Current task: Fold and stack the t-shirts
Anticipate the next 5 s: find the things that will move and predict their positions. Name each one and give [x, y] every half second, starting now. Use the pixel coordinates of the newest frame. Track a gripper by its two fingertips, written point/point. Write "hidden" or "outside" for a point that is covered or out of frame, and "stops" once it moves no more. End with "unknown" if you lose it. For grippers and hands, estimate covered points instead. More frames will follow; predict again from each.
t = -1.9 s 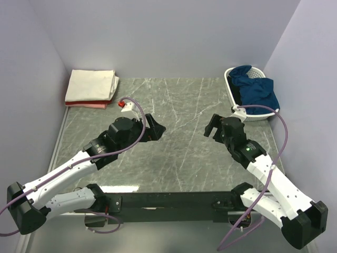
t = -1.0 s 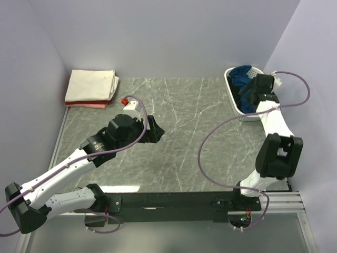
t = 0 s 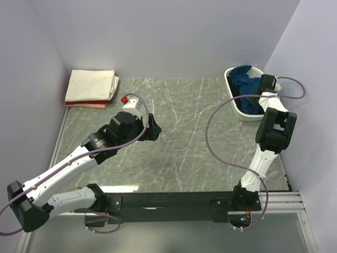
blue t-shirt: [255, 91] [252, 88] [243, 84] [209, 84] [189, 124] [186, 145] stops
robot's left gripper: [143, 128]/[160, 129] [142, 127]/[159, 127] [141, 126]/[158, 127] [140, 129]/[157, 129] [137, 139]/[154, 136] [151, 157]/[163, 159] [167, 172]/[175, 175] [169, 175]/[177, 180] [172, 178]/[174, 179] [165, 169]/[165, 169] [153, 160]/[153, 160]
robot's right gripper: [250, 102]/[250, 102] [256, 86]/[256, 86] [246, 53]/[246, 53] [230, 23]/[230, 23] [204, 94]/[209, 97] [206, 125]/[212, 128] [208, 126]/[214, 129] stops

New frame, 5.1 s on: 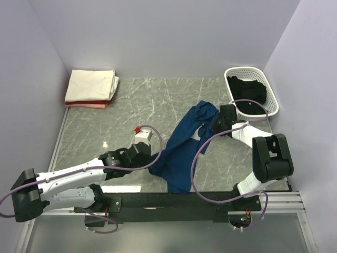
blue t-shirt: [185, 147] [182, 143] [174, 121] [180, 104] [181, 114] [175, 96] [171, 61] [167, 90] [166, 123] stops
robot's left gripper: [151, 158]/[151, 158] [139, 145]/[139, 145] [107, 106]/[107, 106] [83, 81]/[83, 81] [66, 67]/[66, 67] [101, 42]/[101, 42] [82, 25]/[82, 25] [106, 120]/[106, 120] [100, 145]/[100, 144] [99, 148]/[99, 148] [101, 149]/[101, 148]
robot's right gripper: [211, 129]/[214, 131] [224, 113]/[224, 113] [242, 80]/[242, 80] [269, 62]/[269, 62] [287, 65]/[287, 65] [246, 32]/[246, 32] [250, 25]/[250, 25] [220, 128]/[220, 128] [214, 154]/[214, 154] [215, 162]/[215, 162] [216, 166]/[216, 166]

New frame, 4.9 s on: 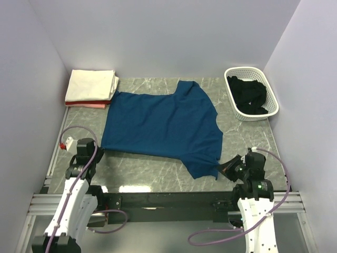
blue t-shirt: [166, 125] [166, 122] [165, 118] stops
robot's left gripper: [100, 149]/[100, 149] [107, 132]/[108, 131] [107, 128]/[109, 126] [106, 127]/[108, 125] [100, 127]/[106, 119] [109, 123]/[114, 116] [113, 137]/[118, 131] stops
robot's right gripper: [216, 167]/[216, 167] [214, 146]/[214, 146] [213, 131]/[213, 131] [214, 128]/[214, 128] [213, 121]/[215, 126] [210, 124]/[215, 128] [200, 142]/[205, 146] [196, 143]/[200, 147] [197, 143]/[197, 143] [193, 124]/[193, 124] [184, 117]/[184, 117]

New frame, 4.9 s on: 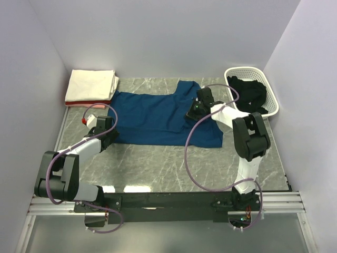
blue t-shirt: [165, 118] [165, 118] [165, 118] [165, 118] [165, 118] [165, 118] [166, 118] [166, 118] [166, 119] [166, 121] [167, 128]
robot's left gripper: [111, 138]/[115, 133] [110, 137]/[116, 131] [107, 137]/[114, 129] [103, 144]/[109, 136] [101, 145]/[107, 136] [101, 145]/[107, 136] [99, 147]/[105, 138] [101, 144]/[106, 137] [105, 141]/[105, 141] [99, 142]/[99, 142] [94, 154]/[94, 151]
robot's right gripper: [184, 117]/[184, 117] [180, 113]/[187, 115] [203, 110]/[209, 114] [217, 137]/[221, 141] [218, 141]/[221, 143] [215, 140]/[216, 141] [218, 142]/[219, 144] [220, 140]/[225, 145] [219, 144]/[221, 147] [227, 141]/[227, 141] [229, 154]/[229, 155]

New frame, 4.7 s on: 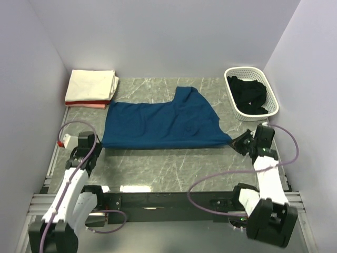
blue t-shirt: [166, 122] [167, 130] [167, 137] stops
robot's left gripper: [97, 145]/[97, 145] [92, 161]/[94, 148] [96, 133]/[103, 124] [110, 124]/[119, 117] [113, 122]/[122, 116] [114, 123]/[123, 118] [114, 123]/[123, 118] [114, 126]/[123, 120] [111, 118]/[119, 111] [108, 113]/[114, 107] [107, 113]/[112, 108]
robot's right gripper: [229, 143]/[229, 143] [226, 154]/[232, 164] [222, 133]/[229, 140] [192, 130]/[197, 131] [186, 134]/[191, 134] [187, 136]/[191, 136] [189, 137]/[189, 137] [186, 136]/[186, 136] [183, 114]/[191, 115] [193, 91]/[199, 94] [194, 91]/[199, 95]

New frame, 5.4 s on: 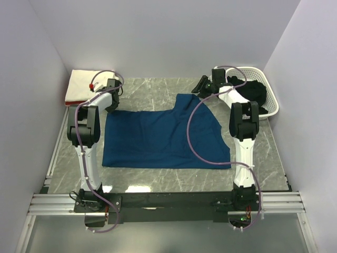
blue t-shirt: [167, 137] [167, 137] [167, 137] [167, 137] [167, 136] [167, 136] [166, 138] [166, 142] [166, 144] stops
robot's left gripper: [109, 111]/[111, 110] [110, 111]/[110, 111] [109, 112]/[109, 112] [109, 112]/[109, 112] [107, 110]/[107, 110] [107, 109]/[107, 109] [106, 111]/[106, 111] [105, 127]/[105, 127] [105, 130]/[105, 130] [104, 134]/[104, 134] [102, 137]/[103, 135]
robot's right gripper: [192, 92]/[197, 96] [192, 94]/[197, 98] [195, 95]/[202, 99] [193, 97]/[195, 99] [195, 94]/[195, 94] [202, 88]/[202, 88] [203, 102]/[203, 102] [206, 123]/[206, 123] [207, 134]/[207, 134] [204, 139]/[204, 139] [204, 141]/[206, 142]

